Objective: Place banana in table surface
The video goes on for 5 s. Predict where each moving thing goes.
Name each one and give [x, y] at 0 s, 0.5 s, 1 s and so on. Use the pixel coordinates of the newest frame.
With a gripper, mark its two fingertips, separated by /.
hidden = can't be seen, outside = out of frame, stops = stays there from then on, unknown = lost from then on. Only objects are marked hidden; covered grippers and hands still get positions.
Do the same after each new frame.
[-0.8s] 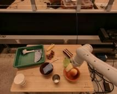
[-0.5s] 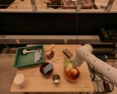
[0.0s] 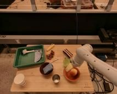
robot's right gripper: [77, 67]/[67, 72] [77, 67]/[67, 72] [77, 67]/[67, 72] [76, 64]/[66, 67] [72, 53]/[61, 54] [65, 48]/[55, 45] [64, 48]/[54, 44] [60, 47]/[50, 44] [56, 48]/[46, 45] [54, 49]/[45, 46] [55, 50]/[46, 47]

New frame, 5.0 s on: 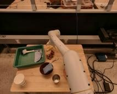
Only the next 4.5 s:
yellow banana: [51, 47] [50, 48] [52, 47] [54, 45] [57, 39] [58, 34] [55, 38] [50, 46] [49, 50] [49, 51]
robot's right gripper: [55, 50]/[46, 47] [54, 50]/[47, 47] [53, 49]/[49, 48] [56, 46]/[52, 44] [60, 39]/[55, 36] [61, 36]/[56, 33] [57, 40]/[52, 38] [51, 47]/[47, 45] [50, 51]/[45, 49] [53, 51]/[43, 48]

